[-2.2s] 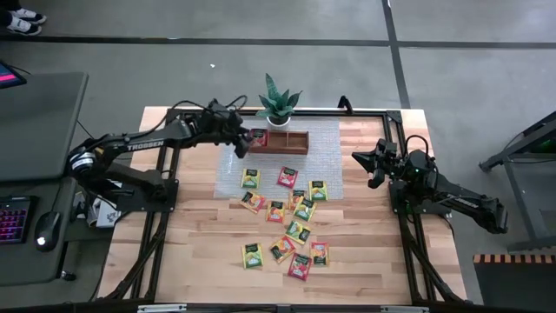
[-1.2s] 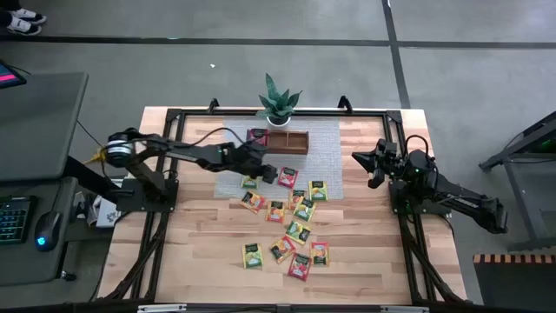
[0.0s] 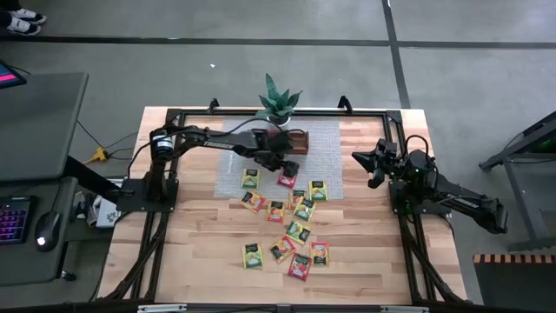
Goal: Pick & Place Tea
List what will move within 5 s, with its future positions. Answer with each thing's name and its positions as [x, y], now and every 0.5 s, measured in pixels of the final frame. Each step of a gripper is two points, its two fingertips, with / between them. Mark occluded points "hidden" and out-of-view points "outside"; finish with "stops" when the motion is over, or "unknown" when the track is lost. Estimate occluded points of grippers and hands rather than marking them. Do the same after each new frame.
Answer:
robot's left gripper: [281, 168]/[293, 173] [280, 170]/[292, 175] [282, 174]/[291, 177] [283, 174]/[292, 177] [286, 172]/[295, 175] [286, 173]/[294, 178] [284, 174]/[293, 180] [289, 172]/[299, 181] stops

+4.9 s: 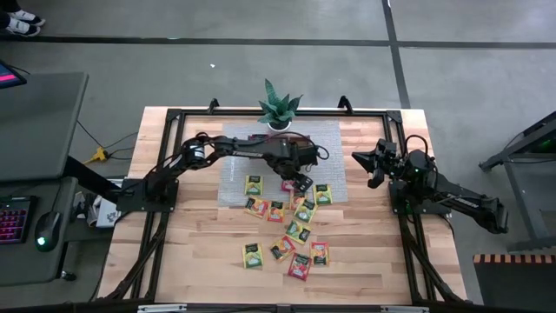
red tea bag: [291, 183] [291, 183] [291, 183] [291, 183] [290, 181] [288, 175] [285, 162] [277, 149] [261, 143] stops
robot's left gripper: [287, 176]/[298, 184] [286, 176]/[296, 184] [288, 178]/[292, 182] [291, 180]/[291, 180] [291, 174]/[291, 174] [291, 172]/[291, 172] [288, 153]/[288, 153] [274, 136]/[274, 136] [254, 139]/[254, 139] [263, 138]/[263, 138] [262, 139]/[262, 139]

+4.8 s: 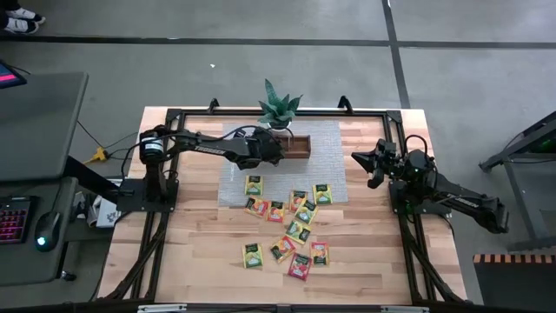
robot's left gripper: [262, 138]/[262, 138] [261, 138]/[263, 140] [258, 136]/[265, 141] [259, 133]/[268, 139] [265, 143]/[274, 150] [269, 186]/[277, 192] [266, 218]/[274, 224] [278, 245]/[284, 252] [279, 242]/[285, 249] stops
robot's right gripper: [351, 155]/[351, 155] [351, 155]/[351, 155] [351, 155]/[351, 155] [351, 155]/[351, 155] [351, 155]/[351, 155] [351, 155]/[351, 155] [351, 155]/[351, 155] [351, 155]/[351, 155] [351, 155]/[351, 155] [352, 152]/[352, 152] [354, 168]/[354, 168]

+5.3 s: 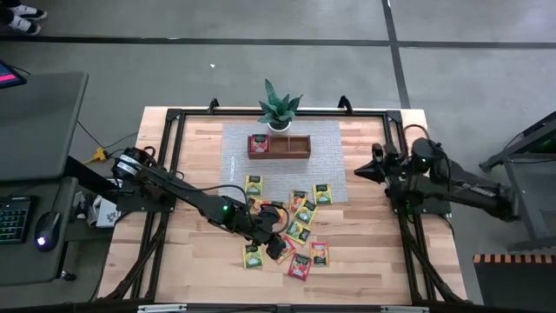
robot's left gripper: [279, 240]/[286, 247] [277, 239]/[284, 247] [276, 239]/[282, 247] [275, 243]/[280, 252] [275, 242]/[281, 251] [276, 242]/[281, 251] [275, 242]/[280, 251] [281, 247]/[287, 255] [282, 256]/[289, 262] [287, 249]/[295, 253] [286, 251]/[294, 255]
robot's right gripper: [354, 174]/[353, 173] [335, 196]/[335, 196] [321, 240]/[321, 239] [302, 269]/[302, 269] [303, 275]/[304, 275] [304, 275]/[304, 274] [303, 276]/[303, 276] [302, 275]/[302, 275] [303, 275]/[303, 274] [302, 275]/[303, 274] [297, 270]/[298, 270]

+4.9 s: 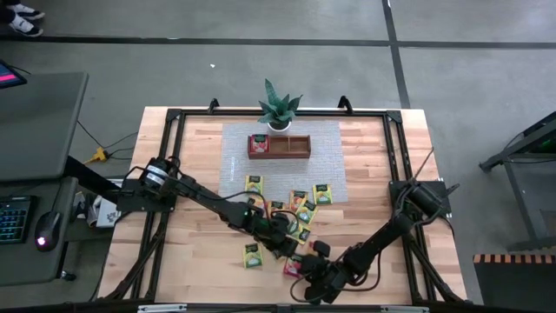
red tea bag: [295, 265] [292, 263] [290, 262] [290, 262] [290, 262] [290, 262] [290, 263] [292, 261] [290, 250] [275, 209] [265, 160]
robot's left gripper: [286, 251]/[294, 255] [279, 247]/[288, 252] [283, 254]/[291, 258] [286, 250]/[294, 254] [288, 250]/[295, 254] [289, 252]/[292, 254] [289, 252]/[289, 252] [290, 250]/[290, 250] [297, 237]/[297, 237] [293, 194]/[293, 194] [278, 150]/[278, 150]
robot's right gripper: [299, 272]/[299, 271] [297, 269]/[297, 268] [292, 266]/[292, 265] [292, 268]/[292, 267] [294, 271]/[294, 271] [293, 272]/[293, 271] [293, 274]/[293, 273] [293, 272]/[293, 271] [309, 252]/[310, 251] [330, 226]/[330, 225] [339, 216]/[339, 216]

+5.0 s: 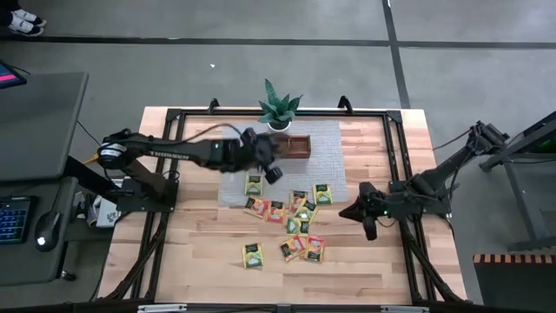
red tea bag: [265, 160] [265, 144] [263, 140] [260, 143] stops
robot's left gripper: [278, 150]/[278, 150] [268, 125]/[268, 125] [260, 134]/[260, 134] [257, 136]/[257, 136] [258, 136]/[258, 136] [257, 136]/[262, 141] [255, 129]/[262, 134] [256, 136]/[262, 142] [261, 143]/[261, 144] [257, 142]/[257, 142] [255, 150]/[255, 150]
robot's right gripper: [339, 216]/[339, 216] [331, 193]/[331, 192] [329, 185]/[329, 185] [328, 182]/[328, 182] [328, 184]/[328, 184] stops

